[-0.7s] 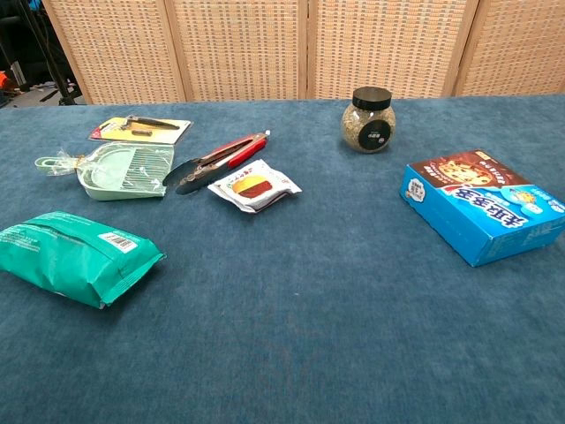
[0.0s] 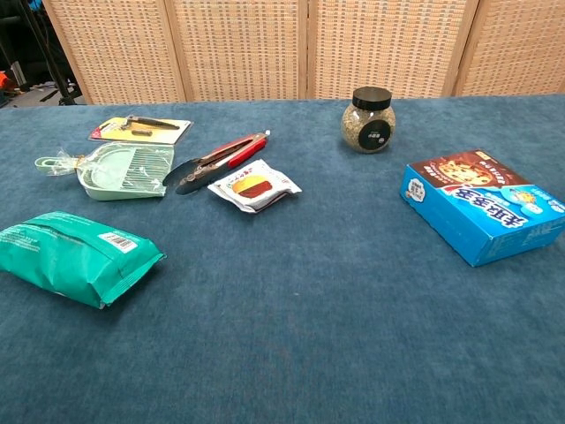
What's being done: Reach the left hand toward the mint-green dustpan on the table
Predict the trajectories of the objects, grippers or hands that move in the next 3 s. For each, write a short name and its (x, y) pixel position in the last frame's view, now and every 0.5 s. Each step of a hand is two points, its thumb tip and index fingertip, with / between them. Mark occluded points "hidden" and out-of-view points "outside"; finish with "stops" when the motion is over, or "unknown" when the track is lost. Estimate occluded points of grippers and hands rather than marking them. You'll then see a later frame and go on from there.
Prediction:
left robot hand: outside outside outside outside (0, 141)/(30, 120) (0, 171)/(53, 155) (13, 176)/(75, 158)

